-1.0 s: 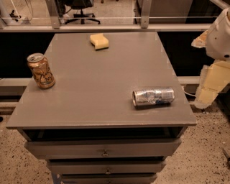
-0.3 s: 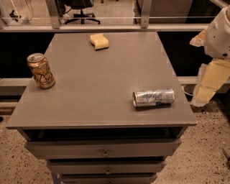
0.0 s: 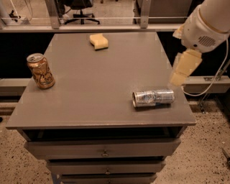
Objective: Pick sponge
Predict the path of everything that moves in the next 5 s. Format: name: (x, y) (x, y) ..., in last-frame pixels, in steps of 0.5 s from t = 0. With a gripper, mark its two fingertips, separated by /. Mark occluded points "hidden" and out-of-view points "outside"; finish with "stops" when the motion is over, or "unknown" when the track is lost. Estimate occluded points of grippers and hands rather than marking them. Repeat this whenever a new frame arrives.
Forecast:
robot gripper with yellow fingers: (172, 86)/(174, 35) (144, 70)/(155, 28) (125, 59)/(143, 27) (124, 59)/(142, 28) (115, 56)/(135, 29) (101, 50)/(122, 30) (93, 49)/(112, 32) (88, 48)/(106, 34) (87, 49)/(104, 35) (89, 46)/(101, 35) (92, 43)/(98, 36)

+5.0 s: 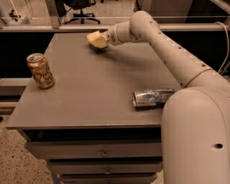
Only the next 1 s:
yellow sponge: (97, 40) (102, 34) (109, 30)
robot gripper with yellow fingers: (92, 43)/(98, 36) (96, 37)/(102, 29) (105, 34)/(110, 25)

